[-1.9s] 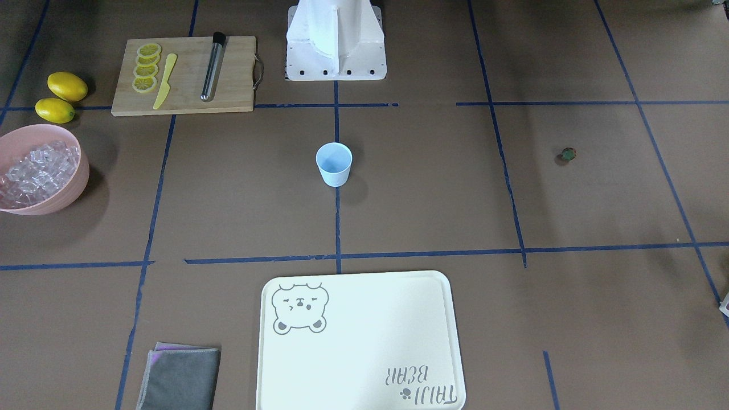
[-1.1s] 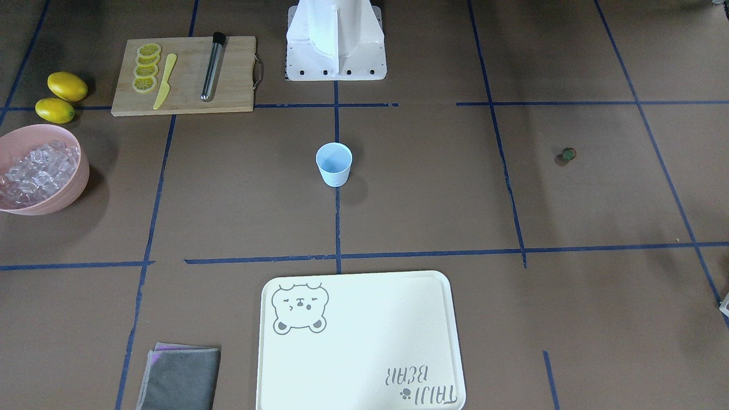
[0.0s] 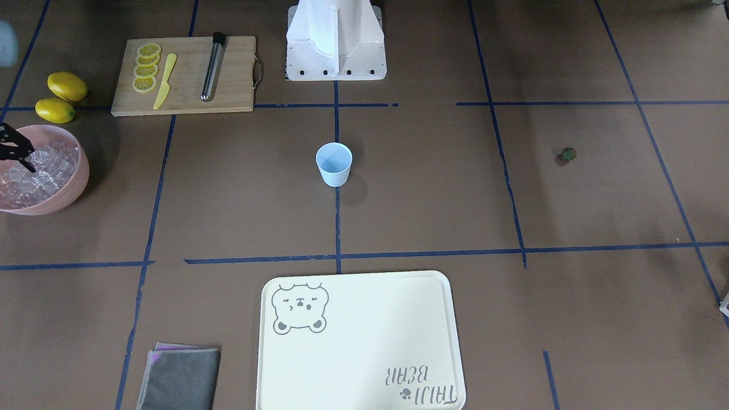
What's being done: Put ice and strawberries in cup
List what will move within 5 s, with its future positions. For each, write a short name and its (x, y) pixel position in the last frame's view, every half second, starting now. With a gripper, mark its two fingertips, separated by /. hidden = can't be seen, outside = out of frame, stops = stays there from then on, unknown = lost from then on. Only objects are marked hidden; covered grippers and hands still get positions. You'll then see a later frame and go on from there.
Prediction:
clear ice cube: (39, 180) (39, 180) (39, 180) (39, 180) (38, 179) (31, 168) (34, 159) (92, 160) (185, 149) (278, 138) (324, 146)
robot's right gripper: (34, 171)/outside (55, 169)/(9, 192) (57, 168)/(15, 189) (59, 169)/(21, 188) (49, 175)/(35, 182) (44, 163)/(30, 170) (44, 156)/(30, 160) (121, 157)/(107, 160) (227, 142)/(214, 145) (309, 132)/(296, 134) (336, 138)/(324, 139)

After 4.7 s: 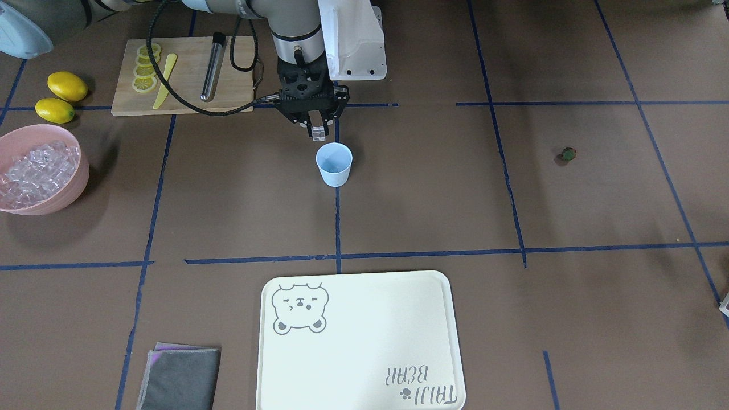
clear ice cube: (319, 133) (328, 156) (334, 172) hidden hidden hidden hidden hidden hidden hidden hidden
robot's right gripper: (326, 132)/(313, 134) (339, 141)/(326, 142) (347, 141)/(318, 143) (344, 140)/(302, 145) (262, 140)/(216, 149) (154, 149)/(103, 162) (66, 146)/(12, 161) (38, 142)/outside (38, 148)/outside (55, 144)/(12, 152) (54, 146)/(14, 153)

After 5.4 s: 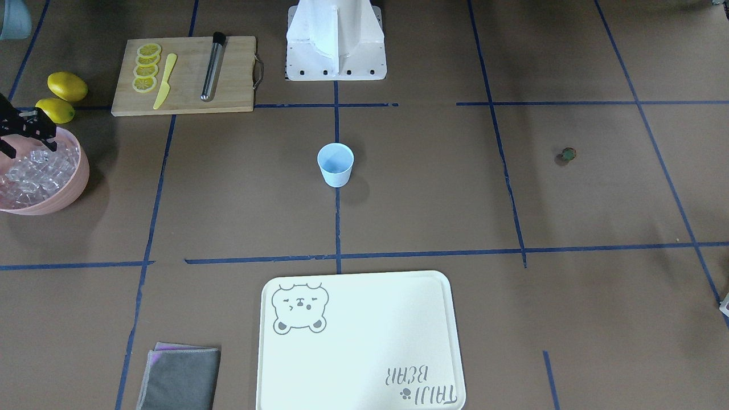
clear ice cube: (39, 157) (39, 157) (38, 156) (38, 154) (38, 153) (143, 154) (240, 154) (304, 151) (334, 150) (334, 158) (335, 170)
robot's right gripper: (55, 149)/(18, 156) (55, 151)/(23, 157) (49, 154)/(34, 157) (44, 151)/(33, 154) (61, 156)/(50, 159) (148, 156)/(137, 159) (270, 148)/(259, 150) (338, 146)/(328, 147) (339, 146)/(329, 147) (344, 145)/(323, 147) (340, 154)/(297, 158)

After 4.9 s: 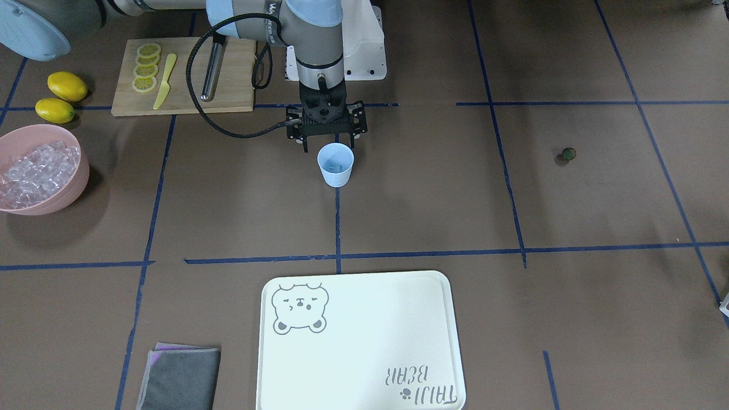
clear ice cube: (18, 173) (18, 173) (18, 173) (18, 173) (18, 173) (18, 173) (18, 173) (18, 172) (19, 170) (19, 168) (64, 171)
robot's right gripper: (349, 146)/(308, 150) (276, 175)/(230, 181) (132, 182)/(83, 195) (55, 170)/(4, 179) (42, 171)/outside (39, 177)/outside (40, 171)/outside (40, 168)/(1, 174) (34, 170)/(11, 174) (30, 168)/(18, 170) (47, 166)/(35, 169)

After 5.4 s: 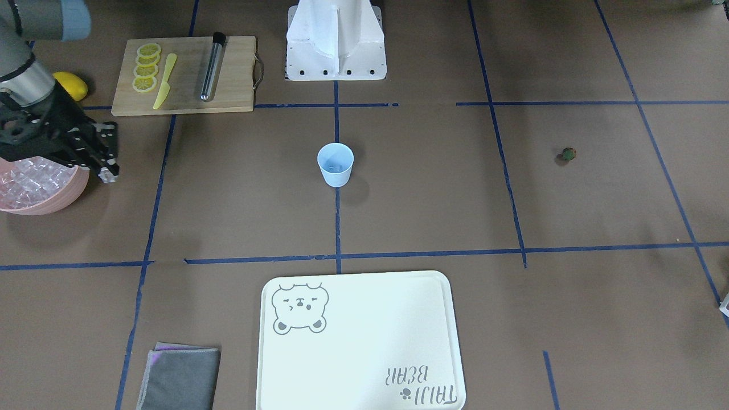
clear ice cube: (107, 175) (196, 160) (285, 144) (318, 144) (334, 148) (337, 154) (336, 160) stops
robot's right gripper: (122, 173)/(111, 176) (246, 157)/(235, 159) (309, 140)/(298, 142) (341, 149)/(331, 150) (342, 148)/(332, 149) (353, 143)/(316, 147) (323, 156)/(278, 162) (185, 183)/(131, 196) outside outside outside

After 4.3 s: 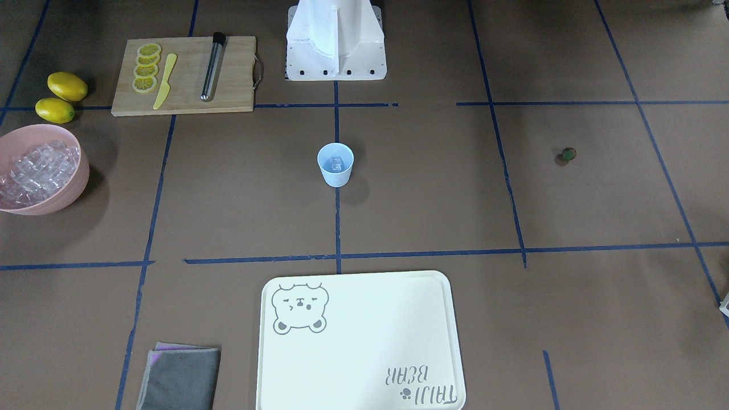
robot's left gripper: outside outside outside/(706, 119) (672, 136)/(628, 128) (645, 135)/(604, 129) (625, 147)/(587, 142) (598, 154)/(562, 150) (590, 156)/(555, 152) (590, 159)/(556, 154) stops

